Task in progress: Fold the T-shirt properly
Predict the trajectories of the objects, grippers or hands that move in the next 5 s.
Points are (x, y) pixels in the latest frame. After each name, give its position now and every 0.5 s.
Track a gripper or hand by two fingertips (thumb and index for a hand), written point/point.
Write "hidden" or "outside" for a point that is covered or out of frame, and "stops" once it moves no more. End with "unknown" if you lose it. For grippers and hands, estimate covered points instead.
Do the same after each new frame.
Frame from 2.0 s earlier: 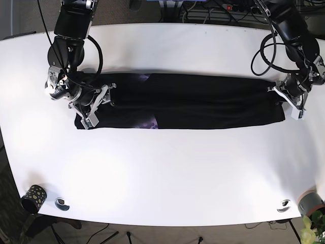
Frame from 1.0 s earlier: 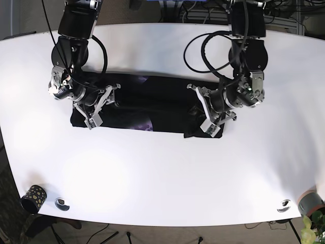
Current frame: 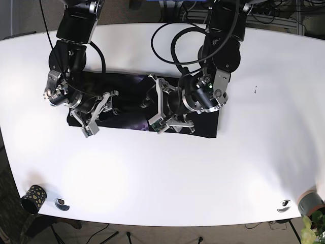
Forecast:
black T-shirt with sun print: (144, 104) (144, 104) (144, 104) (145, 103) (141, 101) (138, 101) (136, 102) (135, 103) (134, 106) stops
robot's left gripper: (157, 123)/(146, 109) (217, 133)/(202, 126) (212, 114)/(210, 113) (213, 108)/(212, 107) (211, 108)/(209, 107) (179, 102)/(177, 100) (149, 87)/(147, 85) (156, 92)/(155, 90) (189, 107)/(188, 105) (231, 122)/(229, 120) (184, 118)/(182, 116)
robot's right gripper: (117, 114)/(103, 118) (73, 123)/(60, 121) (71, 103)/(62, 98) (92, 102)/(83, 98) (91, 100)/(89, 99) (72, 113)/(70, 113) (125, 115)/(123, 116) (142, 108)/(124, 116) (144, 102)/(126, 114) (162, 90)/(144, 103) (118, 110)/(98, 117)

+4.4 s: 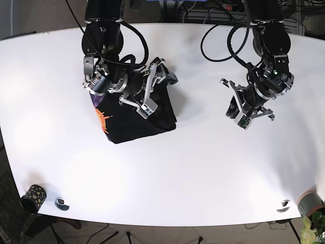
black T-shirt with sun print: (133, 107) (133, 106) (133, 106) (139, 107) (171, 116) (197, 123) (198, 122) (205, 118) (217, 112) (217, 112) (232, 112)
robot's left gripper: (231, 118)/(229, 117) (197, 120)/(196, 118) (147, 107)/(146, 105) (145, 96)/(144, 94) (178, 113)/(177, 111) (198, 134)/(197, 132) (218, 114)/(216, 113) (225, 125)/(223, 124) (231, 138)/(216, 133) (230, 125)/(213, 122) (246, 110)/(230, 106)
robot's right gripper: (171, 84)/(154, 98) (126, 106)/(106, 115) (102, 134)/(94, 135) (116, 134)/(110, 135) (104, 129)/(98, 130) (109, 135)/(103, 136) (148, 131)/(142, 134) (168, 108)/(162, 112) (183, 94)/(178, 100) (147, 103)/(141, 107) (141, 107)/(135, 111)

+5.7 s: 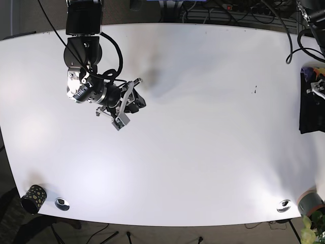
camouflage T-shirt: hidden hidden hidden hidden hidden hidden hidden hidden (139, 232) (157, 231) (129, 234)
robot's left gripper: outside/(315, 96) outside/(322, 105) (294, 133)/(278, 130) (264, 114)/(246, 112) (225, 72)/(206, 67) (227, 24)/(209, 19) outside outside outside outside outside
robot's right gripper: (141, 105)/(135, 109) (140, 105)/(134, 110) (118, 119)/(111, 123) (93, 117)/(86, 119) (95, 80)/(87, 82) (96, 40)/(89, 42) outside/(98, 2) outside outside outside outside

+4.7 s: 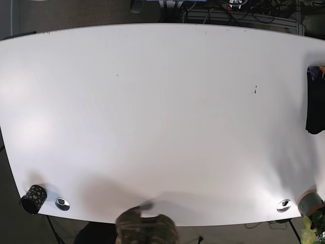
black T-shirt with sun print: (323, 100) (323, 100) (323, 100) (323, 100) (323, 100) (323, 100) (323, 100) (322, 101) (313, 114) (255, 188) hidden
camouflage T-shirt: (146, 231) (118, 236) (138, 176) (149, 137) (148, 132) stops
hand on the right: outside outside outside (179, 231)/(185, 222) outside outside (267, 193)/(276, 189) (310, 125)/(321, 121) (298, 121)/(309, 115) (238, 197)/(248, 191) outside
robot's left gripper: outside outside outside outside (242, 16)/(228, 11) (240, 39)/(225, 36) (240, 48)/(225, 45) (245, 49)/(225, 45) (262, 56)/(243, 53) (263, 54)/(243, 52) (264, 58)/(244, 57)
robot's right gripper: outside outside outside outside outside (82, 13)/(75, 14) (92, 51)/(84, 53) (100, 81)/(93, 84) (128, 101)/(110, 115) (174, 84)/(163, 102) (191, 83)/(182, 102)

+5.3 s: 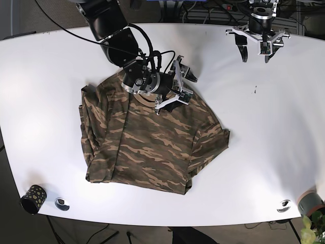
camouflage T-shirt: (148, 132) (148, 132) (148, 132) (149, 132) (154, 134) (160, 146) (164, 165) (168, 183) (169, 190) (168, 190) (166, 189)
robot's left gripper: (266, 59)/(247, 58) (269, 64)/(249, 62) (271, 70)/(252, 68) (271, 76)/(252, 74) (254, 88)/(235, 85) (229, 111)/(209, 105) (220, 118)/(200, 111) (213, 124)/(193, 116) (198, 135)/(179, 127) (174, 132)/(167, 128) (178, 131)/(166, 125)
robot's right gripper: (190, 86)/(181, 104) (183, 93)/(174, 108) (182, 106)/(181, 107) (175, 105)/(174, 107) (177, 140)/(176, 142) (163, 220)/(161, 222) outside outside outside outside outside

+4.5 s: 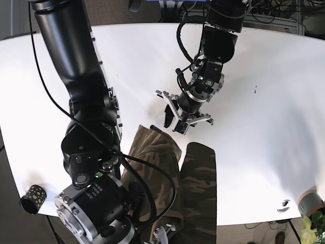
camouflage T-shirt: (168, 190) (166, 189) (165, 189) (163, 188) (163, 190) (163, 187) (160, 189) (155, 193) (152, 195) (157, 190) (157, 190)
robot's left gripper: (174, 132)/(167, 128) (178, 131)/(166, 125) (183, 142)/(162, 132) (175, 146)/(158, 137) (177, 140)/(177, 140) (198, 144)/(198, 144) (234, 139)/(234, 139) (245, 139)/(242, 138) (208, 139)/(188, 129) (191, 154)/(172, 146) (177, 145)/(159, 136)

